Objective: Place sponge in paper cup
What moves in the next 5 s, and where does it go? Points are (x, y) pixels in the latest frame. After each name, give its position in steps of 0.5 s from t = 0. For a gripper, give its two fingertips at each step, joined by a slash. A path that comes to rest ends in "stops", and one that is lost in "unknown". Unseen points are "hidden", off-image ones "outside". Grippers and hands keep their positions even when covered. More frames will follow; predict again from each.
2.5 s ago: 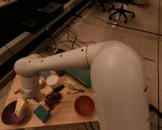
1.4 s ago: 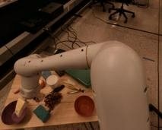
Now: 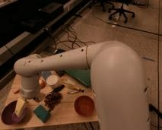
robot's right gripper: (19, 116)/(39, 101) (19, 116)/(39, 101) (24, 115)/(45, 102) (27, 115)/(47, 103) (24, 116)/(44, 102) (22, 121)/(41, 104) (25, 124)/(42, 107) (26, 123)/(43, 107) (29, 124)/(45, 107) (33, 124)/(47, 107) (33, 123)/(46, 107)

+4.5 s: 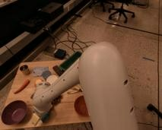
robot's right gripper: (33, 124)/(47, 107) (33, 123)/(46, 107) (31, 121)/(46, 105) (28, 117)/(45, 102) (29, 119)/(45, 104) (27, 120)/(43, 106) (26, 121)/(41, 106) (24, 123)/(40, 108) (27, 123)/(39, 112) (33, 118)/(35, 116) (35, 114)/(36, 113)

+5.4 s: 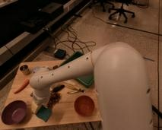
green sponge: (44, 113) (55, 108) (59, 106) (60, 103) (64, 91) (63, 87) (62, 83) (62, 80) (61, 78) (58, 77) (56, 77)
robot's right gripper: (40, 108)/(41, 107) (52, 101)/(53, 100) (56, 99)/(57, 99) (57, 98)/(58, 97) (61, 86)/(62, 85) (59, 81)/(60, 81) (61, 78)/(61, 77) (60, 76)/(60, 76) (58, 74)/(59, 74) (56, 73)/(57, 73) (53, 73)/(53, 73)

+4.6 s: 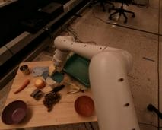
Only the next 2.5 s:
green sponge: (57, 77) (56, 77) (55, 77) (53, 77) stops
robot's right gripper: (55, 73)/(56, 73) (52, 73)/(53, 73) (50, 75)/(53, 73) (45, 77)/(56, 71) stops

